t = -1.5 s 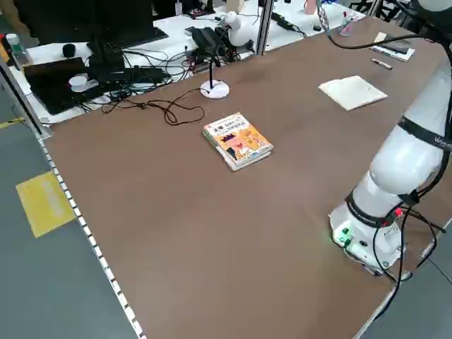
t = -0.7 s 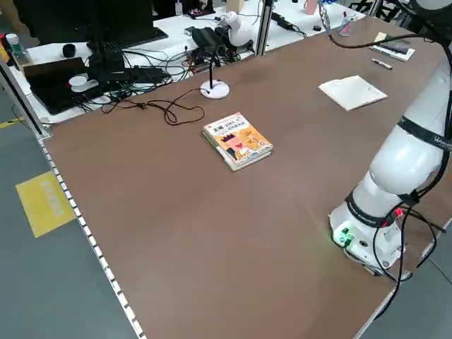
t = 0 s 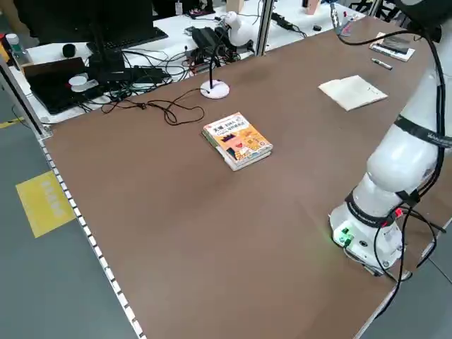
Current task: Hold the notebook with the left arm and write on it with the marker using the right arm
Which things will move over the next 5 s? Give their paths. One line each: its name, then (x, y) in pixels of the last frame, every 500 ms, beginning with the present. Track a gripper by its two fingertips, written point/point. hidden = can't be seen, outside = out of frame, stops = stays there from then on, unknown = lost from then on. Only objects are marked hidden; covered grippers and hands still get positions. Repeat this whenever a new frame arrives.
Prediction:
left gripper: outside outside outside (360, 32)/(372, 33) (357, 54)/(370, 52) (349, 71)/(359, 68) (344, 80)/(355, 76) (341, 87)/(352, 82) (339, 92)/(350, 87) (338, 95)/(349, 91) (337, 97)/(348, 94)

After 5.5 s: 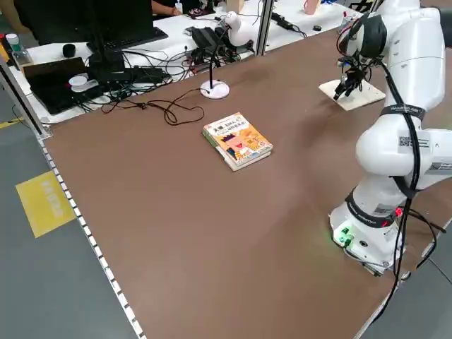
right gripper: outside outside outside outside outside outside outside outside (388, 41)/(400, 37) (386, 47)/(397, 43) (383, 54)/(394, 50)

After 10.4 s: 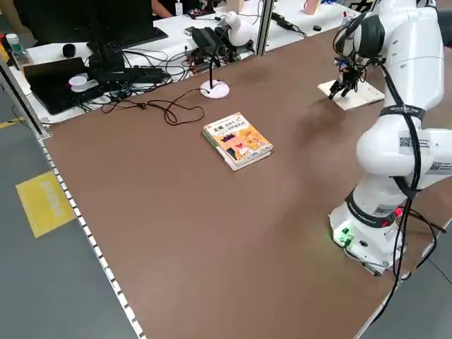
black and white marker: hidden hidden hidden hidden (378, 65) (375, 72) (374, 76) stops
right gripper: (382, 52)/(386, 50) (381, 50)/(385, 48) (379, 54)/(383, 54) (378, 59)/(382, 59) (376, 64)/(380, 66) (374, 71)/(378, 72) (373, 74)/(377, 76) stops

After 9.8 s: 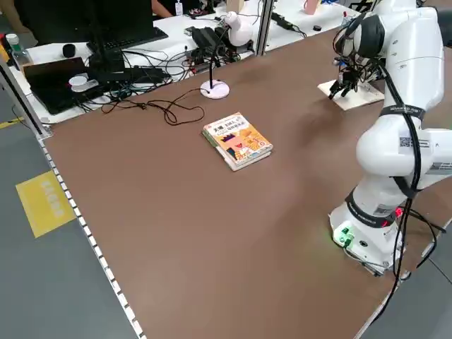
black and white marker: (371, 78) (372, 79) (373, 77) (374, 71) (374, 65) hidden hidden hidden hidden hidden hidden
left gripper: (330, 99)/(343, 97) (330, 99)/(343, 97) (330, 99)/(343, 97) (330, 99)/(343, 97) (330, 99)/(343, 97) (330, 99)/(343, 97) (330, 99)/(343, 97) (329, 95)/(342, 93) (326, 81)/(339, 78) (323, 67)/(336, 64) (321, 59)/(335, 55)
right gripper: (370, 76)/(374, 78) (371, 77)/(375, 79) (372, 75)/(376, 77) (372, 70)/(377, 71) (373, 64)/(377, 65) (377, 54)/(381, 56) (383, 44)/(387, 46) (388, 37)/(393, 39) outside outside outside

